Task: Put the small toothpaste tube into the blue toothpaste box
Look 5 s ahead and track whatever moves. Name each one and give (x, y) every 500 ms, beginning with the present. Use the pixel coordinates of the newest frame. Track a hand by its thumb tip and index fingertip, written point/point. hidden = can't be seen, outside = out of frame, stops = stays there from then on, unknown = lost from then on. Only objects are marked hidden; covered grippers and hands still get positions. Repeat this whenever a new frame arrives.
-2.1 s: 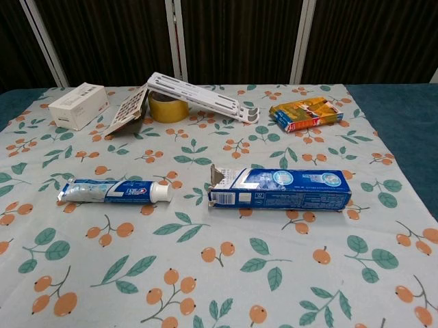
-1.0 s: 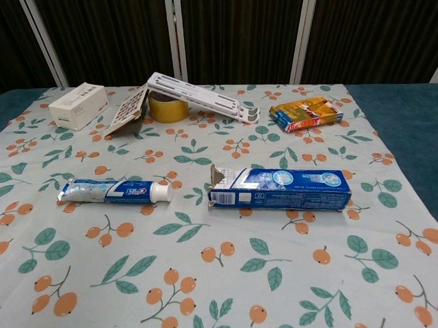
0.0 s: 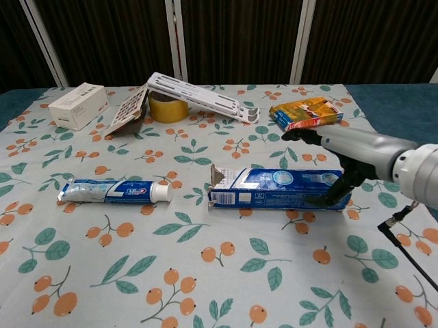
blue toothpaste box: (280, 189) (280, 189) (282, 191) (311, 159) (347, 134) (363, 121) (368, 108) (372, 103) (373, 102) (366, 111) (364, 109)
small toothpaste tube: (114, 191) (114, 191) (114, 191) (114, 191) (114, 191) (114, 191) (114, 191) (107, 150) (90, 48) (166, 0) (220, 5)
left robot hand: outside outside outside outside outside (58, 185)/(87, 146) (102, 206)/(121, 176) (99, 161)/(109, 138) (81, 61)/(89, 31) outside (207, 11)/(222, 0)
right robot hand: (307, 200)/(283, 137) (296, 199)/(278, 143) (293, 205)/(286, 167) (324, 179)/(317, 135) (362, 156)/(356, 106) (381, 143)/(376, 89) (387, 132)/(384, 78) (390, 127)/(388, 73) (392, 127)/(390, 72) (387, 138)/(386, 80) (385, 136)/(385, 77)

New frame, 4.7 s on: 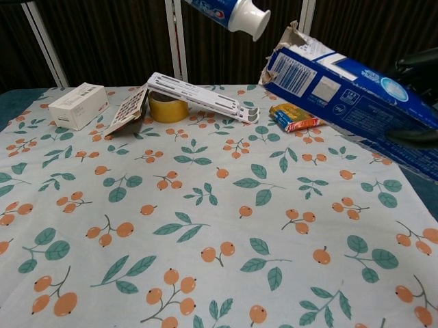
blue toothpaste box: (365, 109) (363, 109) (363, 100) (381, 42) (406, 23) (406, 9) (421, 6) hidden hidden hidden hidden
small toothpaste tube: (202, 0) (231, 8) (287, 29) hidden hidden hidden hidden hidden hidden hidden hidden
left robot hand: outside (207, 11)/(222, 0) (255, 20)/(270, 1) outside outside outside outside outside outside outside outside
right robot hand: (387, 135)/(387, 77) (385, 137)/(385, 77) (385, 126)/(389, 70) (395, 67)/(408, 14) outside (424, 11)/(435, 0) outside outside outside outside outside

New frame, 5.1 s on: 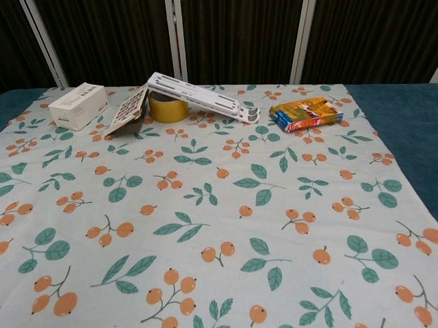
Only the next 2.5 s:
blue toothpaste box: hidden hidden hidden (426, 160) (397, 224) (373, 243)
right robot hand: outside outside outside outside (404, 238)/(387, 172) (394, 255)/(357, 180)

